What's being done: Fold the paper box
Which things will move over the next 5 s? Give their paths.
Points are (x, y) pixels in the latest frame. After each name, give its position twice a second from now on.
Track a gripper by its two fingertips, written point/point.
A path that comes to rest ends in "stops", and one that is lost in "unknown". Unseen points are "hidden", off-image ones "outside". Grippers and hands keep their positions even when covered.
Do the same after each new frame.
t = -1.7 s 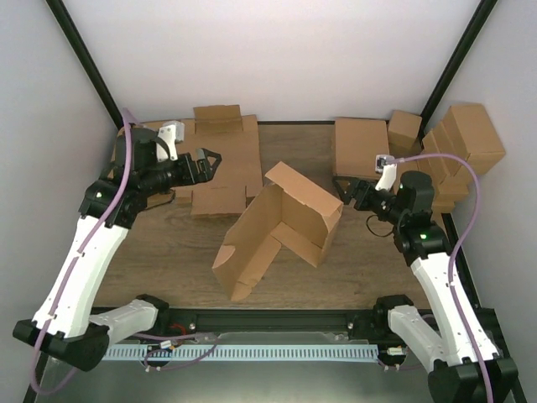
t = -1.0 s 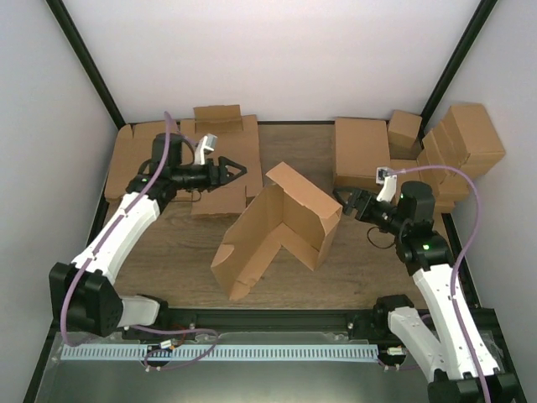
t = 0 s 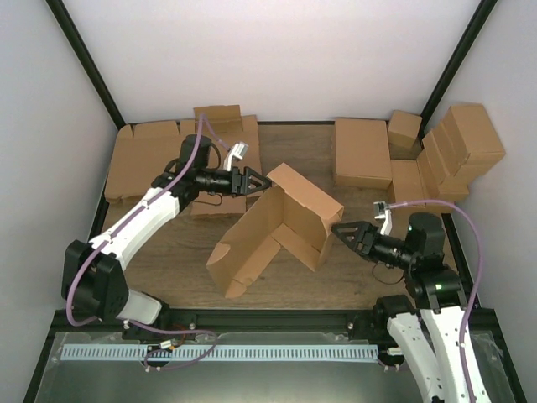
robot's left gripper: (261, 186)/(270, 183) (265, 185)/(273, 183) (262, 177)/(269, 175) (261, 175)/(267, 173) (260, 176)/(267, 174) (260, 178)/(266, 176) (259, 179)/(266, 177) (256, 179)/(263, 177) (242, 181)/(256, 181) (238, 188)/(254, 189) (240, 186)/(256, 187)
robot's right gripper: (333, 227)/(341, 234) (328, 214)/(334, 219) (325, 190)/(333, 193) (329, 183)/(341, 185) (348, 170)/(366, 169) (329, 136)/(347, 125) (291, 174)/(305, 154) (287, 184)/(298, 163) (287, 184)/(300, 161) (286, 198)/(295, 178) (286, 200)/(294, 177)

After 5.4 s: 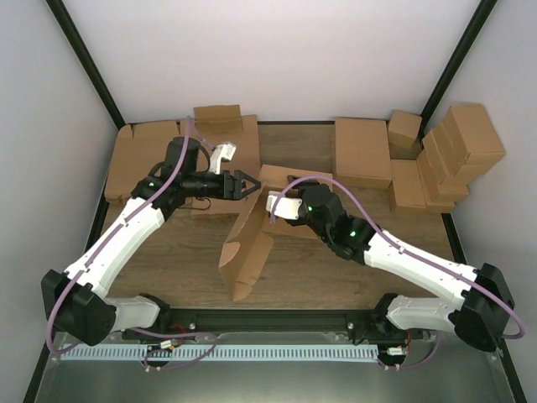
brown cardboard box: (274, 222) (272, 223) (258, 194) (264, 224) (261, 222) stops
robot's left gripper: (245, 184)/(260, 185) (245, 185)/(260, 185) (202, 139)/(225, 149) (191, 152)/(221, 157) (203, 181)/(232, 185) (199, 182)/(228, 185) (189, 201)/(218, 200) (182, 221)/(208, 213) (198, 253)/(217, 239) (202, 259)/(220, 246) (204, 257)/(221, 245)
robot's right gripper: (284, 197)/(289, 177) (284, 177)/(284, 176) (293, 146)/(293, 145) (299, 212)/(300, 212) (301, 228)/(306, 226) (298, 223)/(315, 218) (305, 220)/(328, 214) (307, 218)/(330, 214) (302, 236)/(325, 233) (296, 231)/(316, 227) (300, 239)/(308, 238)

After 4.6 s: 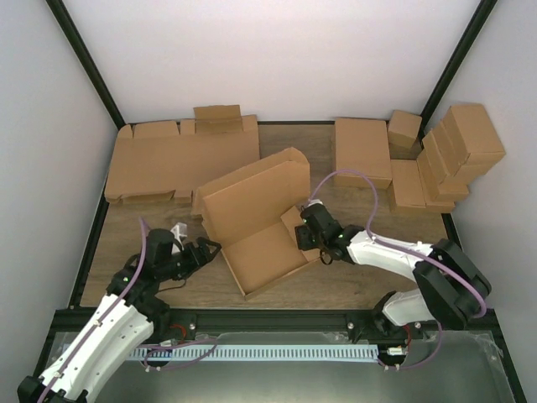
brown cardboard box: (259, 220) (259, 219) (265, 208) stops
robot's left gripper: (203, 259)/(221, 246) (204, 257)/(222, 245) (203, 256)/(222, 246) (208, 256)/(229, 247) (211, 255)/(233, 247) (208, 238)/(231, 233) (195, 220)/(222, 215) (199, 193)/(222, 191) (194, 192)/(219, 190) (197, 192)/(217, 191) (201, 188)/(217, 187)
robot's right gripper: (297, 233)/(315, 229) (303, 240)/(306, 239) (304, 237)/(314, 236) (300, 233)/(315, 231) (306, 237)/(314, 236) (311, 237)/(312, 237) (314, 236)/(315, 236) (301, 230)/(317, 227) (302, 215)/(327, 212) (327, 188)/(353, 188) (311, 171)/(337, 167)

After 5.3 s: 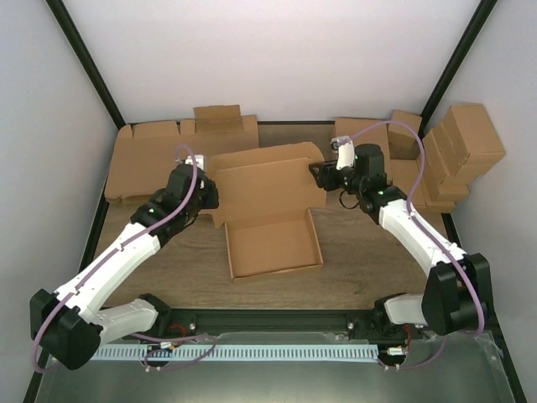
brown cardboard box: (268, 207) (269, 212) (269, 217) (268, 219) (268, 220) (268, 215) (268, 225) (264, 237) (262, 244) (266, 247) (268, 249)
robot's left gripper: (208, 183)/(213, 183) (216, 186)/(217, 186) (221, 189)/(222, 189) (221, 196)/(222, 196) (223, 195)/(223, 195) (221, 206)/(224, 206) (201, 203)/(232, 205) (218, 182)/(246, 195) (250, 194)/(262, 203) (261, 207)/(262, 209) (260, 212)/(261, 212)
robot's right gripper: (311, 167)/(324, 163) (314, 175)/(315, 175) (311, 183)/(311, 183) (312, 194)/(312, 194) (310, 193)/(310, 193) (310, 202)/(310, 202) (313, 207)/(314, 207) (302, 213)/(303, 212) (299, 215)/(300, 214) (295, 221)/(306, 217) (290, 210)/(315, 203)

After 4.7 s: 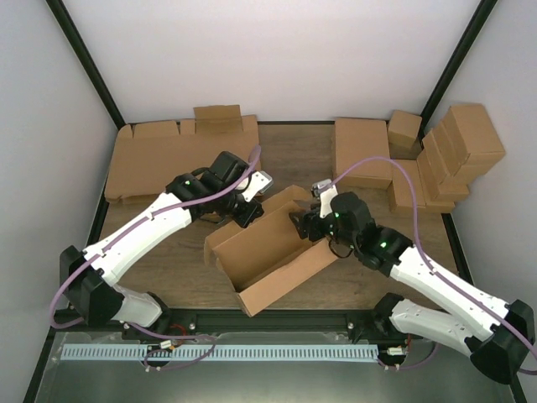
brown cardboard box: (268, 249) (268, 249) (265, 247) (261, 244) (260, 243) (258, 250) (258, 249) (254, 246) stops
robot's left gripper: (261, 212)/(262, 213) (260, 211)/(261, 212) (259, 211)/(260, 212) (261, 212)/(262, 213) (268, 215)/(268, 215) (274, 243)/(275, 243) (277, 247)/(279, 248) (269, 233)/(280, 241) (233, 230)/(259, 236) (209, 269)/(226, 251) (225, 281)/(237, 257)
robot's right gripper: (290, 214)/(311, 206) (300, 223)/(328, 223) (304, 260)/(326, 271) (289, 262)/(300, 269) (284, 253)/(292, 257) (295, 264)/(307, 268) (302, 248)/(318, 249) (322, 237)/(328, 239) (324, 232)/(324, 232) (317, 213)/(317, 213) (309, 213)/(309, 213)

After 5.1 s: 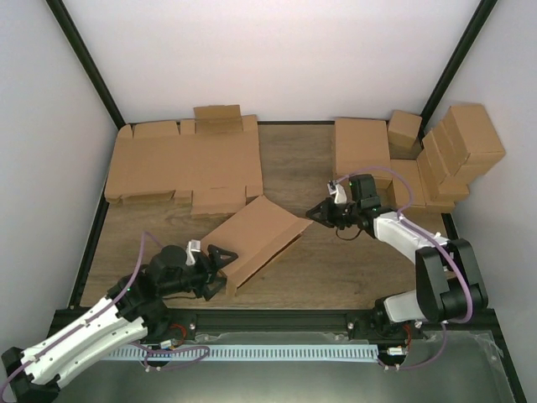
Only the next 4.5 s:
brown cardboard box: (253, 243) (253, 243) (253, 244) (250, 251) (249, 251) (249, 251) (248, 251) (249, 254) stops
robot's left gripper: (227, 281)/(238, 257) (230, 283)/(239, 258) (231, 281)/(238, 259) (231, 284)/(237, 265) (222, 290)/(233, 271) (210, 286)/(227, 264) (199, 282)/(217, 261) (210, 288)/(220, 275) (213, 289)/(219, 281) (215, 285)/(221, 279)
robot's right gripper: (307, 214)/(307, 214) (300, 215)/(300, 215) (296, 220)/(296, 220) (293, 231)/(293, 231) (295, 234)/(295, 234) (299, 217)/(303, 218) (291, 217)/(299, 217) (291, 231)/(295, 231) (293, 241)/(299, 242) (293, 230)/(303, 228)

